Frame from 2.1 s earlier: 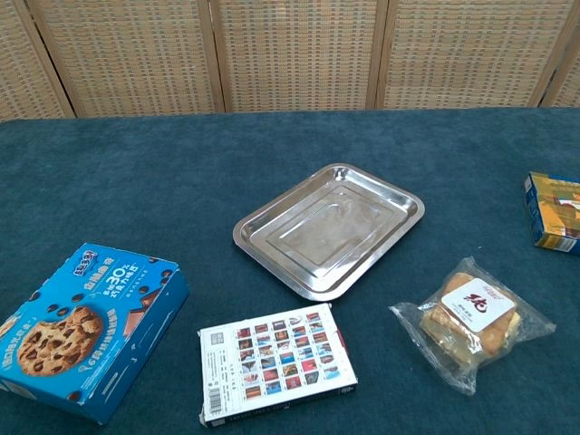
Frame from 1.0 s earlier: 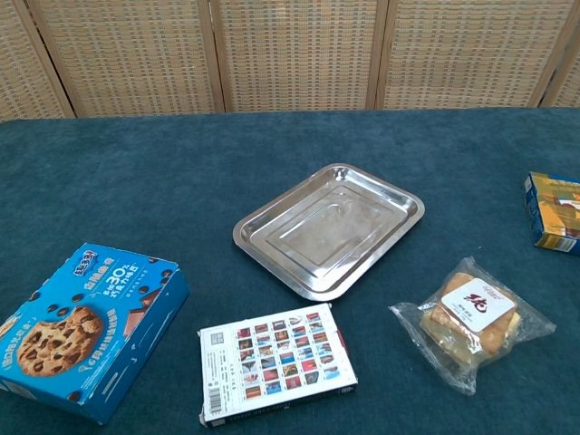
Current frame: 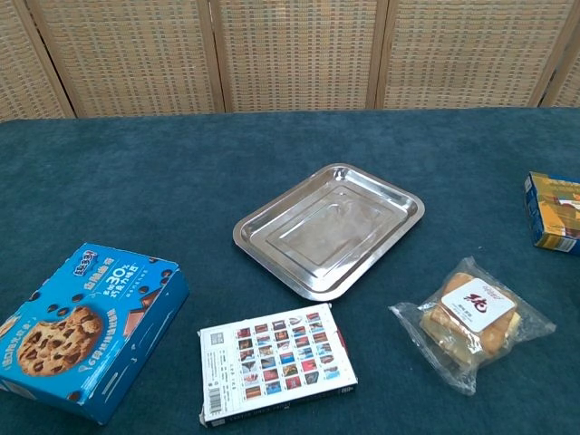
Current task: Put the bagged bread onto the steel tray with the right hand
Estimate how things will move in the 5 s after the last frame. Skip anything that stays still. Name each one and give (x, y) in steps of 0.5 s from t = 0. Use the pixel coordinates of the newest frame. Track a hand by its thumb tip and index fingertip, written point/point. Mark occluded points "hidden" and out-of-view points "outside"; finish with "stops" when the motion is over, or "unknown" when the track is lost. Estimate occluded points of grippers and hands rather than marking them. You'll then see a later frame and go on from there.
bagged bread: (471, 322) (471, 322) (471, 322) (471, 322) (471, 322) (471, 322) (471, 322) (471, 322) (471, 322) (476, 327) (487, 327)
five-fingered robot hand: outside (578, 322)/(562, 227) (578, 310)/(538, 217) (578, 319)/(506, 228) (574, 345)/(467, 251) (542, 362)/(427, 266) (510, 363)/(408, 273) (503, 371)/(407, 283) (496, 380)/(403, 294) (481, 367)/(409, 305) (483, 363)/(435, 328)

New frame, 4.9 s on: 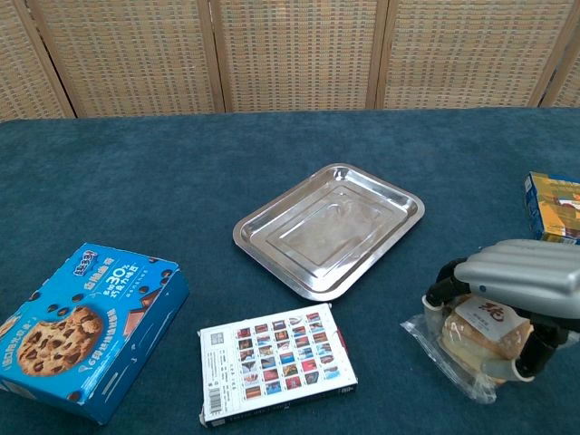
bagged bread: (487, 332) (486, 311) (466, 282) (429, 255) (391, 229) (357, 216) (333, 207) (321, 207) (317, 223) (318, 231) (318, 232)
five-fingered robot hand: (484, 367)/(435, 333) (481, 345)/(433, 311) (459, 315)/(412, 281) (421, 284)/(377, 255) (382, 252)/(344, 230) (344, 234)/(312, 217) (319, 224)/(292, 208) (308, 220)/(281, 201) (313, 221)/(276, 198) (331, 206)/(276, 167) (385, 149)/(318, 92)

